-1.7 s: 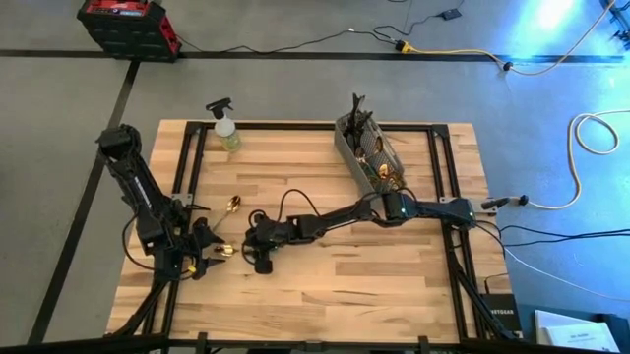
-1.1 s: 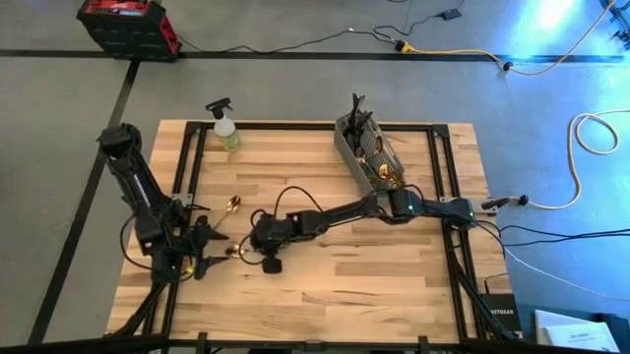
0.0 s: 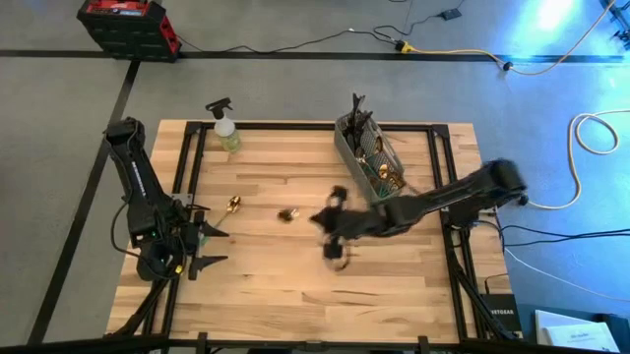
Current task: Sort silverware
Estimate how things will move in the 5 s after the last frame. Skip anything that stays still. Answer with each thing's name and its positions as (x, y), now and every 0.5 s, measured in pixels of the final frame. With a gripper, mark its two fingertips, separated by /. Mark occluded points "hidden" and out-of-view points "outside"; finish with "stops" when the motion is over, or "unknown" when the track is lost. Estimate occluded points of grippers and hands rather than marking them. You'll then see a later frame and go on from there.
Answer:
gold spoon with green handle: (309, 217) (363, 169) (374, 160) (374, 162) (374, 163) (375, 164) (375, 166) (376, 168) (376, 170) (378, 172) (381, 178)
robot's left gripper: (230, 236)/(228, 257) (231, 232)/(231, 252) (236, 210)/(242, 229) (271, 156)/(275, 166) (332, 114)/(332, 114) (353, 117)/(353, 117) (358, 128)/(358, 128) (354, 133)/(354, 133) (284, 149)/(284, 149) (252, 187)/(252, 188) (249, 202)/(252, 212)
robot's right gripper: (310, 218)/(310, 218) (362, 145)/(362, 145) (357, 134)/(357, 134) (356, 137)/(356, 137) (356, 136)/(356, 136) (358, 136)/(358, 136) (364, 133)/(364, 133) (376, 145)/(376, 145) (378, 151)/(379, 150) (363, 150)/(368, 145) (347, 180)/(352, 173)

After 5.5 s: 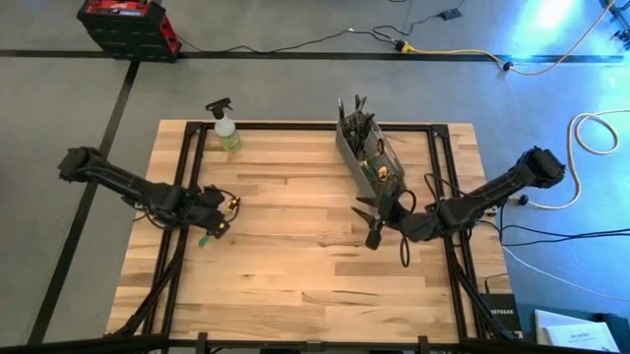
gold spoon with green handle: (220, 219) (220, 219) (238, 224) (285, 195) (330, 172) (373, 153) (370, 158) (370, 160) (370, 160) (368, 162) (365, 172)
robot's left gripper: (218, 207)/(224, 214) (219, 216)/(224, 222) (231, 224)/(232, 225) (287, 198)/(287, 198) (371, 154)/(371, 154) (382, 145)/(382, 145) (383, 146)/(385, 157) (312, 168)/(312, 179) (281, 206)/(279, 216) stops
robot's right gripper: (352, 207)/(356, 199) (355, 216)/(358, 209) (354, 231)/(356, 224) (378, 281)/(376, 273) (376, 280)/(375, 272) (373, 283)/(373, 275) (371, 272)/(372, 263) (383, 160)/(386, 156) (368, 133)/(379, 126) (375, 138)/(384, 131) (367, 146)/(368, 145)

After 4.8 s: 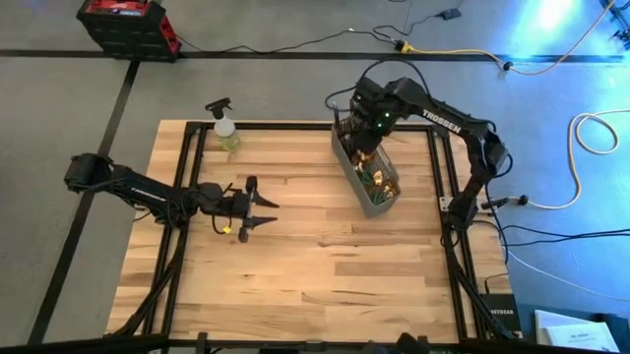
gold spoon with green handle: (380, 188) (385, 195) (391, 203) (392, 203) (392, 203) (392, 203) (391, 203) (390, 203) (384, 206) stops
gold spoon with green handle: (365, 165) (366, 181) (366, 198) (367, 199) (367, 199) (367, 199) (366, 198) (365, 198) (360, 200) stops
gray cutlery basket: (365, 167) (364, 183) (363, 199) (364, 201) (364, 201) (364, 201) (363, 201) (362, 201) (356, 203) stops
robot's left gripper: (280, 208)/(278, 218) (280, 206)/(279, 216) (280, 206)/(279, 216) (280, 205)/(279, 215) (280, 205)/(279, 215) (280, 206)/(279, 216) (272, 208)/(271, 218) (253, 208)/(251, 218) (248, 209)/(245, 219) (244, 222)/(240, 232) (243, 225)/(238, 235)
robot's right gripper: (369, 143)/(372, 140) (363, 156)/(363, 155) (356, 177)/(356, 176) (356, 179)/(356, 178) (353, 179)/(354, 173) (361, 182)/(361, 168) (406, 209)/(405, 198) (398, 208)/(397, 196) (393, 223)/(390, 210) (404, 244)/(395, 232) (419, 259)/(407, 249)

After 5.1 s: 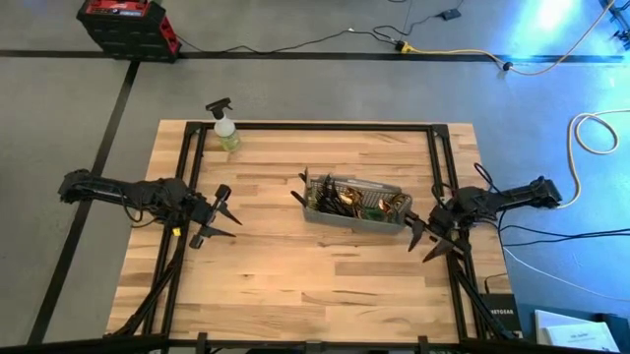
gold spoon with green handle: (382, 208) (380, 205) (378, 201) (375, 191) stops
gold spoon with green handle: (358, 202) (357, 199) (356, 196) (354, 189) stops
gray cutlery basket: (355, 205) (354, 202) (354, 198) (351, 192) stops
robot's left gripper: (243, 225)/(238, 235) (243, 225)/(238, 234) (244, 222)/(240, 232) (245, 222)/(240, 232) (240, 220)/(235, 230) (234, 214)/(230, 224) (236, 208)/(233, 218) (236, 210)/(233, 220) stops
robot's right gripper: (422, 261)/(409, 252) (426, 265)/(413, 260) (398, 259)/(392, 252) (391, 247)/(384, 235) (395, 252)/(387, 240) (397, 238)/(391, 225) (393, 227)/(389, 214) (394, 227)/(393, 225) stops

